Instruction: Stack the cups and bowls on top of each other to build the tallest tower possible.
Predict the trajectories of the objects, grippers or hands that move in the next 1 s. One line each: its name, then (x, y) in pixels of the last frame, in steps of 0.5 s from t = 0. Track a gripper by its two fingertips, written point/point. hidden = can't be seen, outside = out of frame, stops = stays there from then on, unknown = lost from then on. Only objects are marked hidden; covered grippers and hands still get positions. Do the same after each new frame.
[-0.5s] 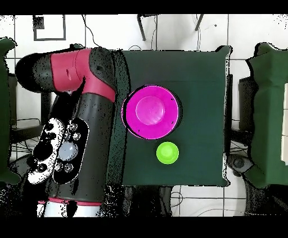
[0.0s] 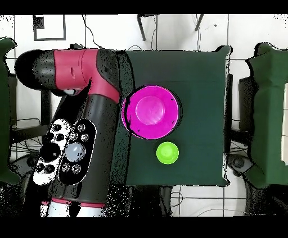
gripper: (101, 75)/(110, 81) (101, 85)/(109, 91) (103, 95)/(111, 101)

